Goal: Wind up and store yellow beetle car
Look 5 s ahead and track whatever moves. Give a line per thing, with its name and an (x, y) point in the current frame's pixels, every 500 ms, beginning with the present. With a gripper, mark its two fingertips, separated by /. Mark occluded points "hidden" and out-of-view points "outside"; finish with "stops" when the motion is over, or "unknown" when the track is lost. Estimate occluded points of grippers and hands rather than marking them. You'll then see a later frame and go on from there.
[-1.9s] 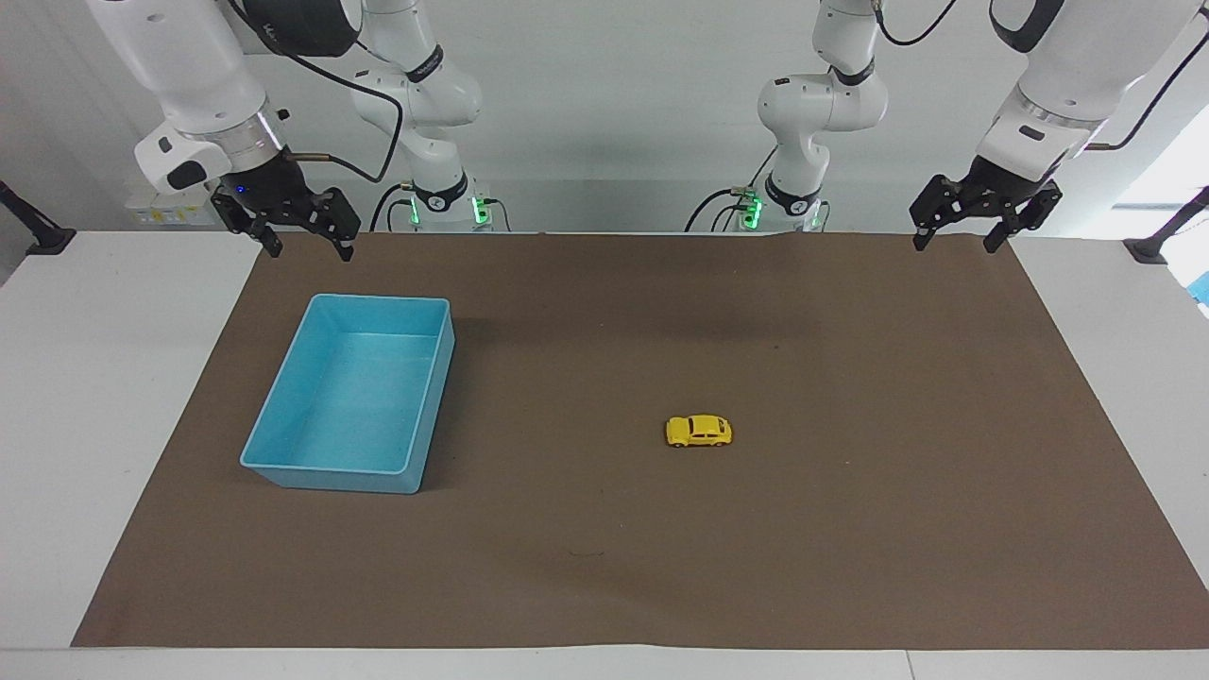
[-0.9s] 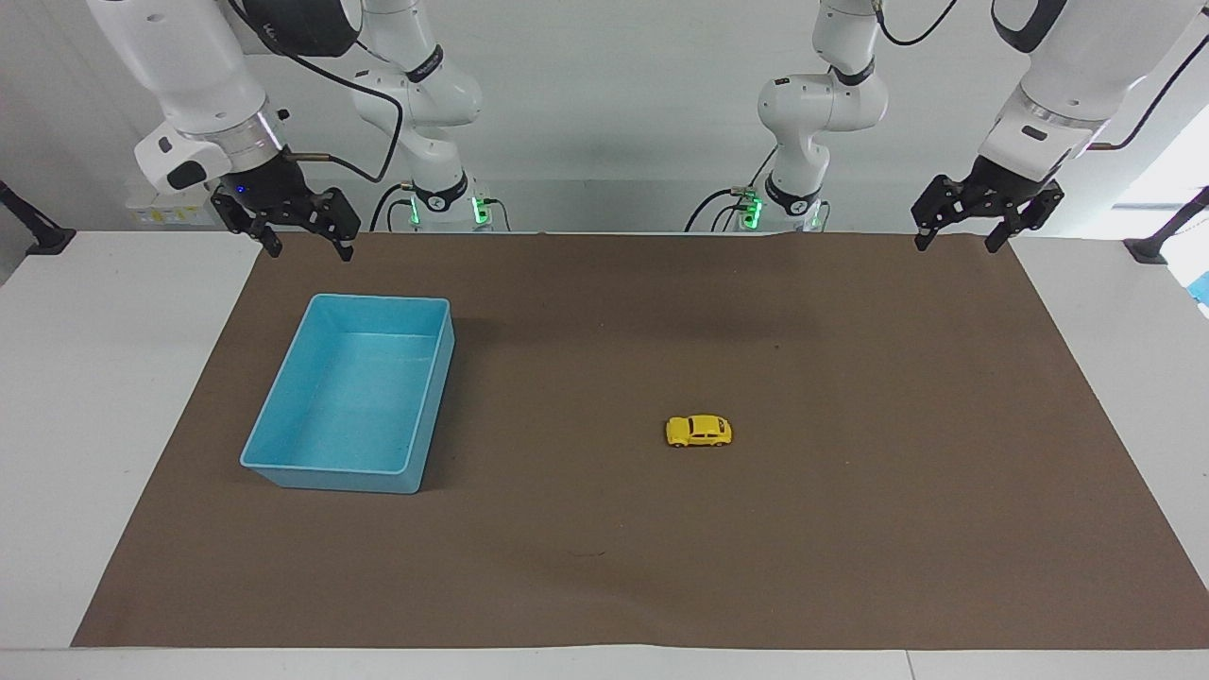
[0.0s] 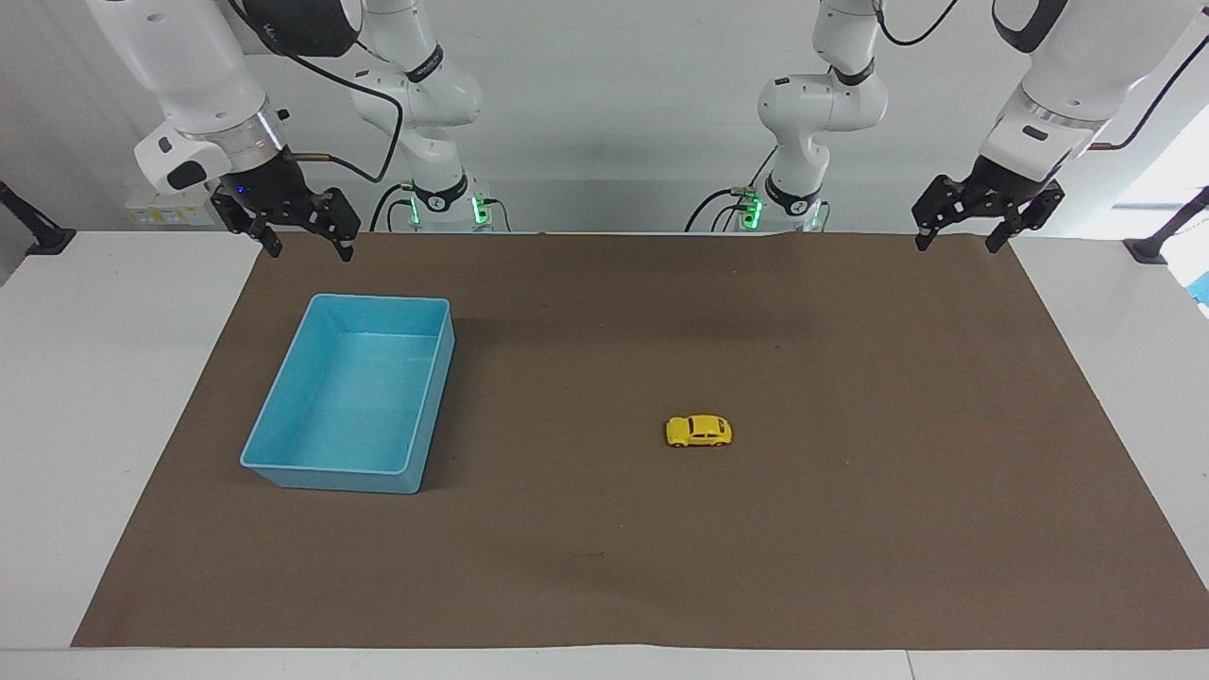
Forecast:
robot's left gripper: (926, 244)/(992, 245) (926, 244)/(992, 245) (926, 244)/(992, 245) (926, 244)/(992, 245) (927, 245)/(993, 244) (929, 250)/(988, 240) (927, 260)/(971, 235) (921, 272)/(943, 233) (909, 296)/(905, 249) (901, 317)/(884, 269) (882, 335)/(859, 288)

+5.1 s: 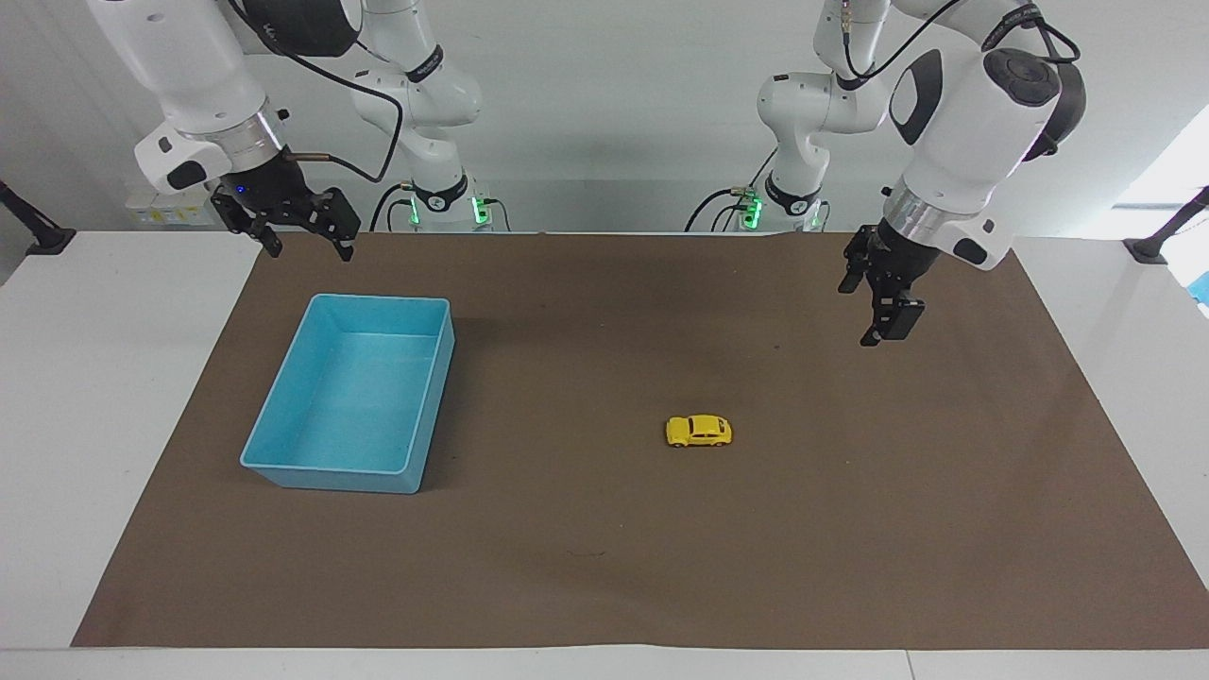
yellow toy beetle car: (699, 431) (699, 431) (699, 431) (699, 431) (699, 431) (697, 428) (698, 427) (719, 429) (758, 433) (791, 434) (801, 434)
robot's left gripper: (873, 341)/(850, 293) (806, 378)/(787, 329) (760, 413)/(740, 365) (725, 430)/(708, 383) (705, 445)/(691, 400) (704, 439)/(699, 416) (704, 438)/(702, 417) (726, 441)/(722, 419) (767, 444)/(760, 421) (804, 446)/(796, 423) (815, 446)/(807, 424)

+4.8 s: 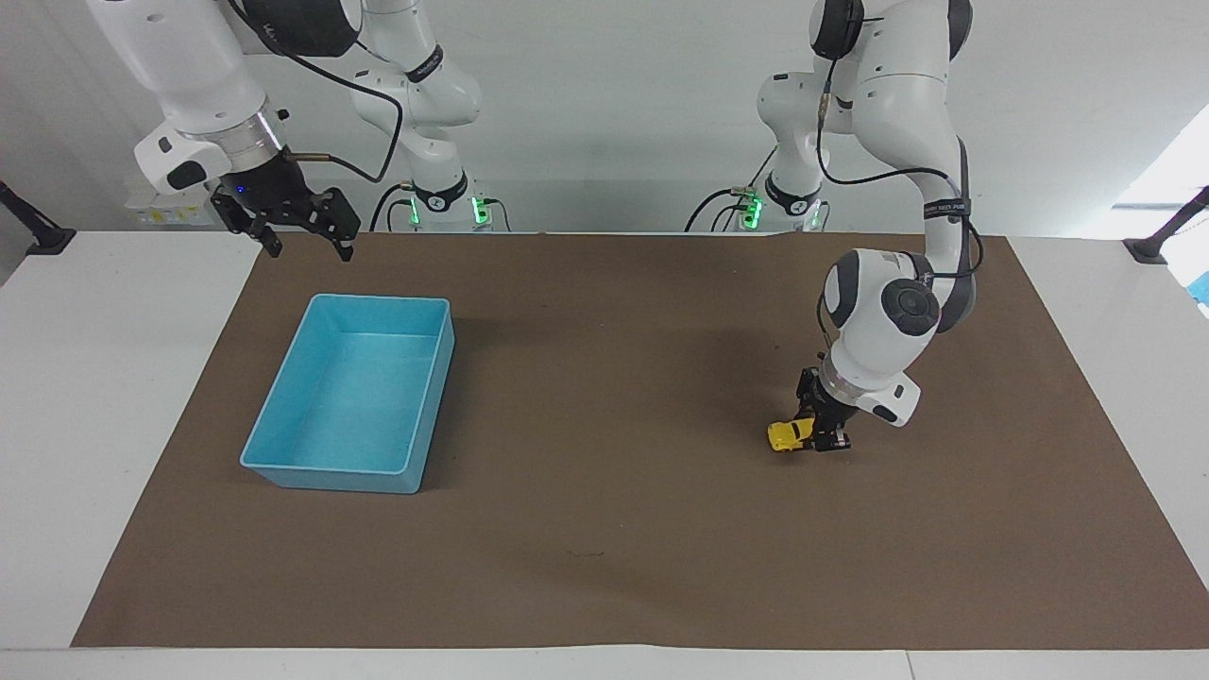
yellow toy beetle car: (799, 434) (803, 434) (748, 440) (574, 457) (476, 470) (457, 474) stops
robot's left gripper: (812, 446)/(804, 424) (815, 446)/(807, 424) (836, 462)/(817, 417) (838, 464)/(819, 417) (838, 464)/(818, 417) (838, 465)/(819, 417) (839, 465)/(819, 418) (857, 454)/(834, 405) (913, 435)/(885, 386) (961, 402)/(934, 353) (954, 390)/(954, 347)
robot's right gripper: (279, 251)/(345, 255) (279, 251)/(345, 255) (279, 251)/(345, 255) (279, 251)/(345, 255) (279, 251)/(345, 255) (279, 251)/(345, 255) (279, 251)/(345, 255) (279, 251)/(345, 255) (279, 251)/(346, 255) (307, 266)/(374, 267) (357, 288)/(420, 292)

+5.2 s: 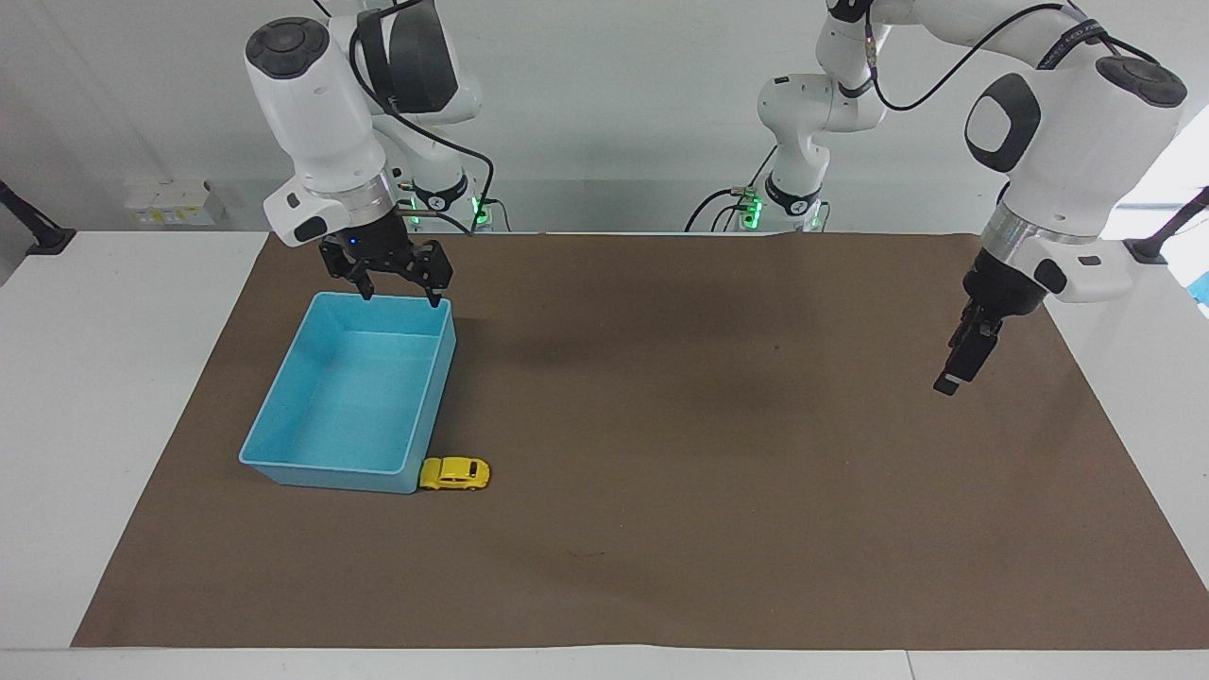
robot's left gripper: (948, 386)/(962, 348) (936, 371)/(974, 345) (915, 347)/(971, 336) (904, 321)/(967, 320) (905, 322)/(970, 322) (929, 271)/(998, 271) (911, 252)/(978, 254) stops
robot's right gripper: (374, 295)/(435, 303) (411, 309)/(461, 334) (436, 327)/(471, 363) (450, 359)/(465, 404) (447, 382)/(451, 430) (456, 409)/(456, 458) (460, 425)/(449, 474) (465, 433)/(454, 479) (466, 437)/(456, 481) (465, 453)/(460, 474) (480, 448)/(477, 469)

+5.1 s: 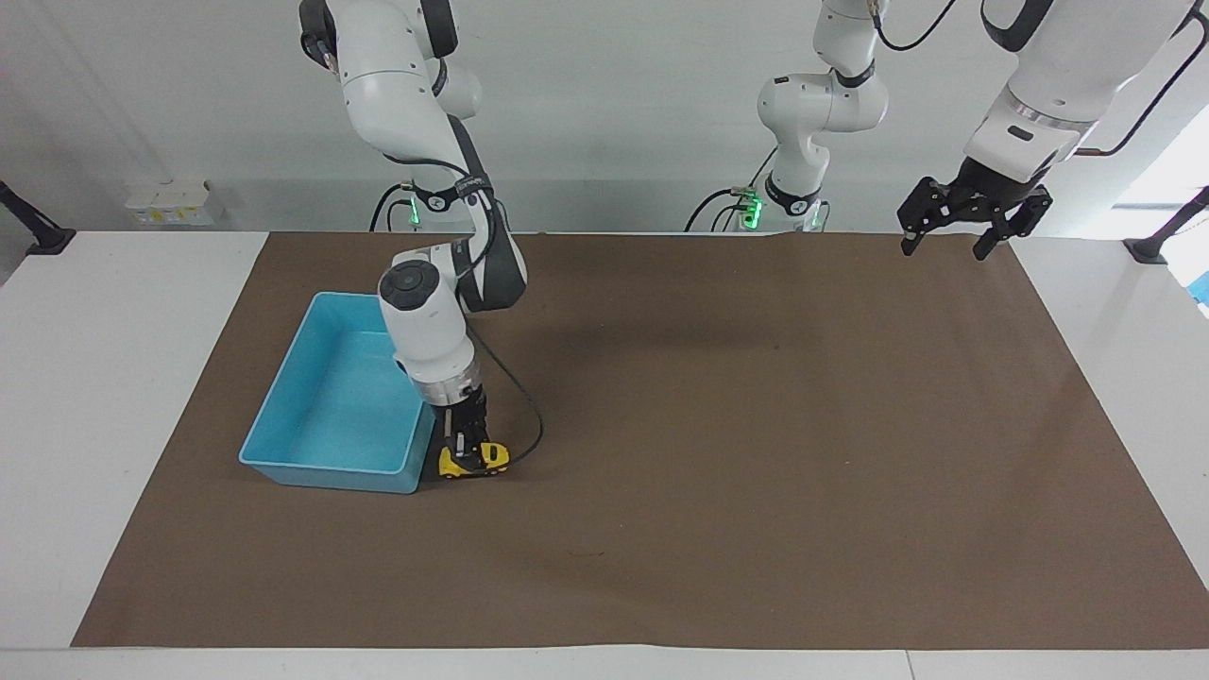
yellow toy beetle car: (472, 461) (476, 429) (472, 392) (461, 359) (424, 351) (382, 352) (346, 350) (350, 357) (364, 373) (374, 383) (378, 385)
robot's right gripper: (481, 445)/(478, 467) (488, 413)/(487, 435) (477, 373)/(483, 393) (462, 336)/(476, 353) (429, 327)/(450, 338) (363, 334)/(388, 340) (335, 329)/(361, 331) (341, 340)/(366, 342) (356, 357)/(379, 358) (362, 367)/(384, 368) (349, 368)/(393, 370)

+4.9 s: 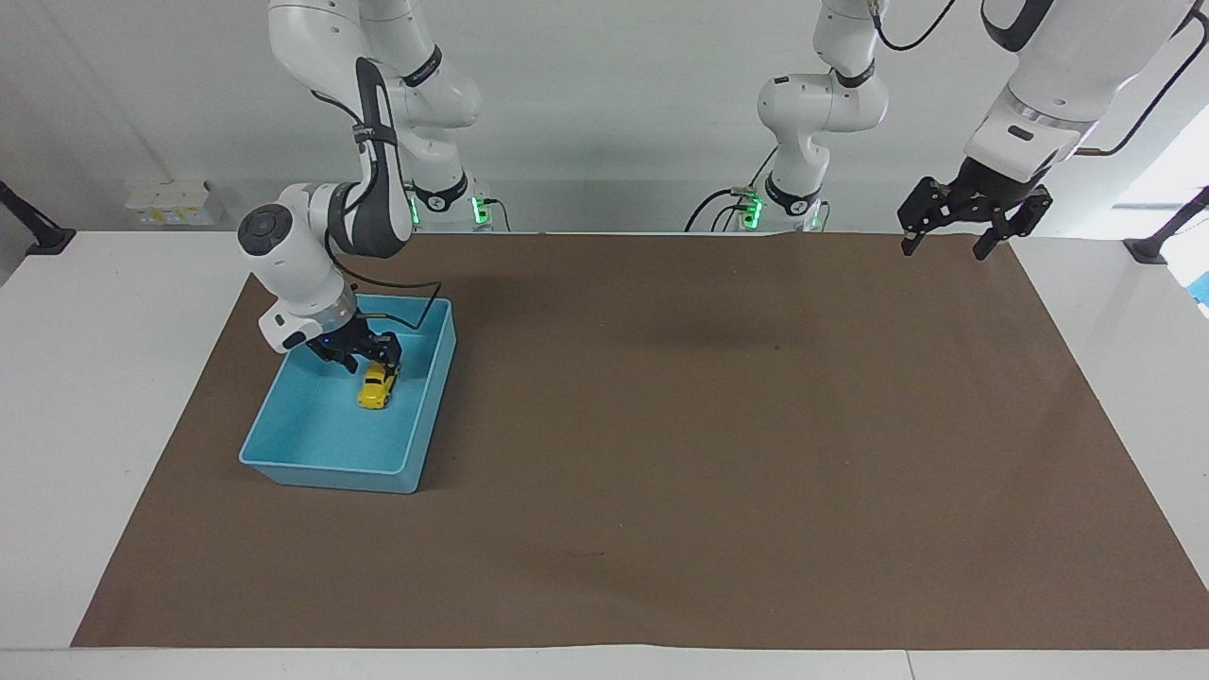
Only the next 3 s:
robot's right gripper: (355, 369)/(390, 371) (336, 366)/(387, 368) (326, 350)/(381, 359) (317, 320)/(376, 327) (298, 275)/(361, 282) (297, 264)/(362, 270) (299, 264)/(364, 269)

